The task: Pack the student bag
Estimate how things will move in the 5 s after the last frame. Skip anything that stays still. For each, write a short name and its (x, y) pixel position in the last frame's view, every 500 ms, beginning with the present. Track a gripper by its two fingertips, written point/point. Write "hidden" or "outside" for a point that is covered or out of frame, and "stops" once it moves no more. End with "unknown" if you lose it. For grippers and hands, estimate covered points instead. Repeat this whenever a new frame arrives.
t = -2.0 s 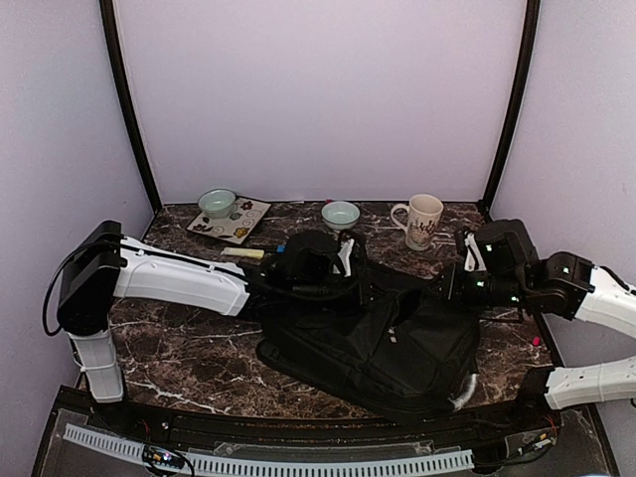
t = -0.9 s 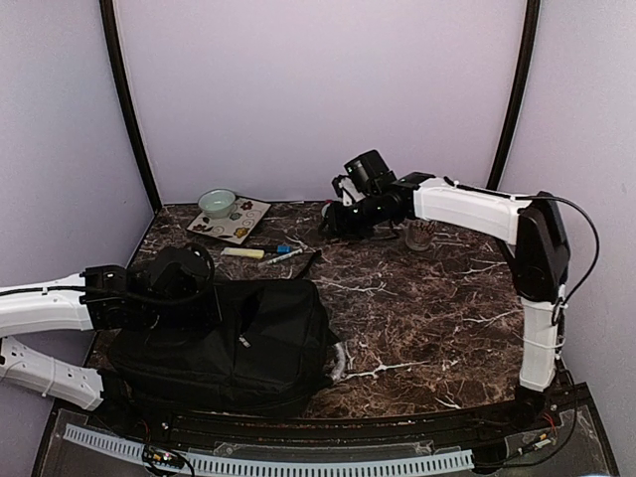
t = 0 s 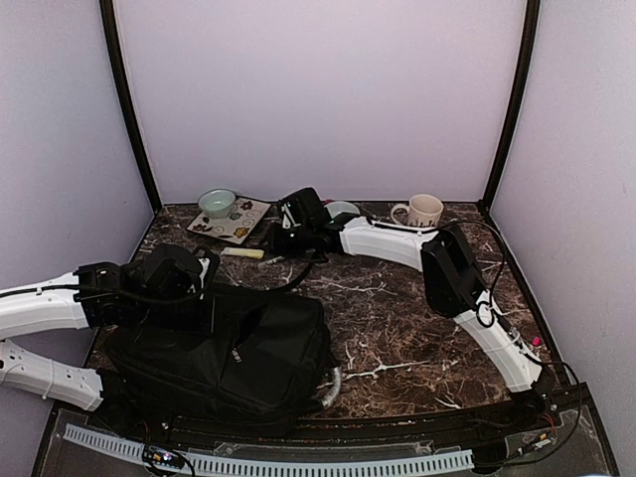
black backpack: (221, 354) (219, 356) (222, 356) (226, 359) (229, 365) (229, 368) (231, 367) (234, 364) (241, 360) (253, 355) (272, 354)
white marker with green tip: (281, 257) (281, 259) (287, 271) (289, 278) (289, 278) (296, 275) (304, 269) (306, 246) (329, 248) (369, 280) (384, 311)
robot's left gripper: (230, 320)/(231, 320) (225, 319)/(225, 319) (231, 320)/(231, 320) (240, 329)/(240, 329) (235, 340)/(235, 340) (237, 344)/(237, 344) (241, 344)/(241, 344) (245, 337)/(246, 337) (253, 330)/(254, 330) (272, 320)/(272, 321) (291, 318)/(292, 318)
robot's right gripper: (262, 246)/(270, 249) (270, 251)/(273, 254) (305, 262)/(309, 264) (323, 272)/(337, 268) (288, 291)/(304, 275) (289, 284)/(302, 271) (298, 284)/(300, 282) (304, 270)/(306, 268) (324, 237)/(327, 236) (370, 285)/(372, 285) (387, 311)/(389, 312)

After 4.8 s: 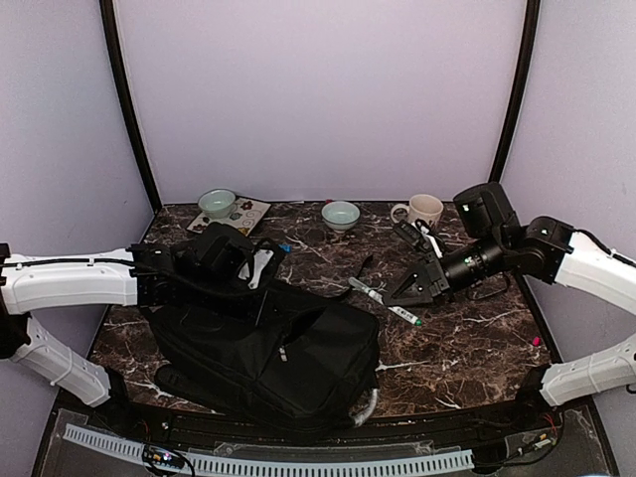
black backpack: (265, 353) (286, 357) (307, 364) (324, 361) (340, 354) (345, 355) (359, 366) (374, 379) (380, 379) (383, 376) (387, 374)
white marker with green tip: (385, 301) (384, 330) (374, 349) (374, 338) (381, 322) (371, 317) (374, 322) (377, 337) (377, 339) (374, 339) (372, 338)
robot's left gripper: (285, 317)/(286, 317) (305, 322)/(305, 323) (328, 323)/(329, 324) (338, 314)/(338, 314) (345, 300)/(346, 300) (345, 298)/(346, 298) (348, 298)/(349, 298) (359, 307)/(359, 307) (367, 310)/(368, 311) (369, 314)/(370, 314) (374, 279)/(384, 282)
robot's right gripper: (385, 302)/(387, 303) (384, 331)/(386, 332) (373, 350)/(375, 351) (370, 338)/(373, 338) (375, 320)/(378, 321) (364, 303)/(380, 308) (395, 248)/(413, 248) (418, 278)/(436, 255) (406, 316)/(414, 298) (405, 319)/(407, 312) (415, 295)/(415, 294)

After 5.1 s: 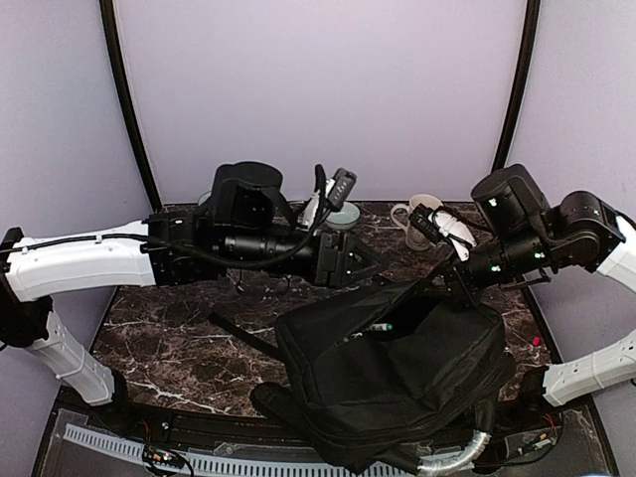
black backpack: (392, 371) (406, 351) (414, 334) (399, 330) (388, 327) (390, 326) (400, 327) (407, 329) (413, 332) (410, 332) (403, 327)
pale yellow highlighter: hidden hidden (242, 252) (242, 252) (242, 252) (242, 252) (243, 252) (241, 261) (233, 280) stops
robot's left gripper: (371, 260)/(386, 264) (303, 221)/(345, 227) (231, 234)/(270, 231) (219, 264)/(252, 249) (231, 256)/(253, 235) (235, 268)/(249, 250) (239, 262)/(249, 247) (241, 265)/(248, 256) (231, 289)/(238, 284) (233, 280)/(247, 276) (211, 262)/(246, 261)
robot's right gripper: (420, 288)/(420, 288) (472, 269)/(472, 269) (470, 284)/(471, 284) (433, 291)/(434, 291) (439, 293)/(439, 294) (447, 299)/(448, 299) (457, 300)/(458, 300) (469, 300)/(470, 300) (470, 310)/(471, 310) (466, 310)/(467, 310) (454, 308)/(455, 308)

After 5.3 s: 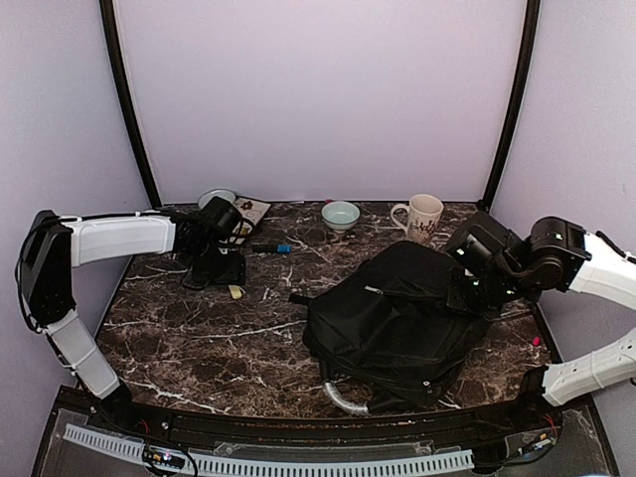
black backpack: (396, 323) (392, 321) (391, 320) (386, 316) (383, 312) (377, 303) (369, 299) (360, 305) (347, 318) (339, 322) (337, 314)
pale yellow highlighter: (233, 284) (233, 284) (233, 284) hidden hidden (253, 240) (302, 285) (332, 301) (337, 307) (340, 304) hidden
robot's left gripper: (214, 282)/(243, 281) (221, 291)/(243, 291) (225, 289)/(244, 289) (229, 293)/(237, 293) (219, 281)/(228, 281) (232, 256)/(240, 259) (284, 297)/(289, 304) (309, 309)/(313, 315) (317, 314)/(322, 321) (324, 303)/(329, 310) (326, 292)/(341, 302)
robot's right gripper: (445, 305)/(446, 306) (436, 306)/(436, 306) (437, 305)/(437, 305) (429, 303)/(429, 303) (421, 299)/(421, 299) (403, 290)/(404, 290) (390, 283)/(391, 283) (379, 286)/(380, 286) (364, 308)/(365, 307) (365, 304)/(365, 304) (364, 300)/(364, 300)

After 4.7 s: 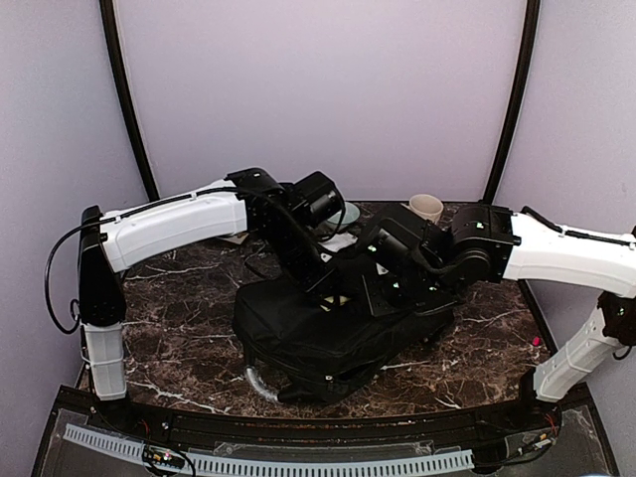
black backpack: (338, 321) (336, 310) (352, 321) (366, 321) (376, 324) (375, 325) (376, 325) (378, 325) (377, 325) (370, 323) (364, 321)
black marker with blue cap: hidden hidden (271, 248) (271, 248) (271, 248) (271, 248) (271, 250) (264, 259) (245, 284) (232, 296) (228, 299)
robot's left gripper: (328, 299)/(334, 305) (326, 277)/(353, 293) (283, 183)/(321, 203) (239, 207)/(275, 207) (235, 253)/(263, 235) (257, 266)/(273, 244) (268, 256)/(275, 244) (259, 266)/(264, 260) (242, 280)/(246, 277) (226, 288)/(233, 288) (216, 282)/(242, 285)
robot's right gripper: (365, 303)/(366, 303) (367, 293)/(367, 293) (398, 286)/(398, 286) (433, 281)/(433, 281) (438, 285)/(438, 286) (434, 287)/(435, 287) (438, 287)/(438, 287) (441, 286)/(442, 286) (437, 288)/(438, 288) (414, 296)/(414, 296) (406, 294)/(407, 294)

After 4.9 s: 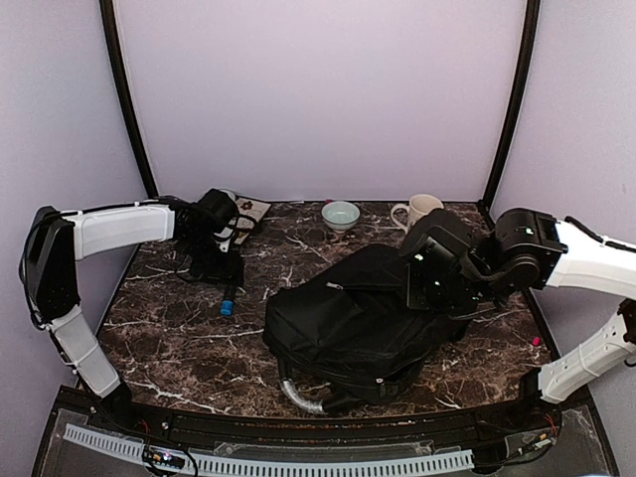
black backpack: (365, 321) (362, 320) (361, 319) (359, 318) (355, 314) (349, 308) (346, 304) (344, 305) (341, 302) stops
black marker with blue cap: (229, 299) (228, 299) hidden hidden hidden (264, 219) (290, 274) (317, 283) (330, 277) (336, 276) (341, 281)
robot's left gripper: (216, 282)/(241, 285) (207, 305)/(230, 307) (210, 307)/(230, 309) (219, 300)/(228, 301) (224, 269)/(233, 270) (250, 227)/(258, 230) (273, 280)/(279, 286) (299, 289)/(305, 295) (316, 277)/(323, 281) (326, 273)/(335, 275) (324, 273)/(347, 275)
robot's right gripper: (407, 294)/(408, 294) (402, 295)/(403, 295) (401, 296)/(401, 296) (398, 294)/(398, 294) (393, 292)/(394, 292) (372, 287)/(373, 287) (363, 282)/(364, 282) (362, 281)/(362, 281) stops

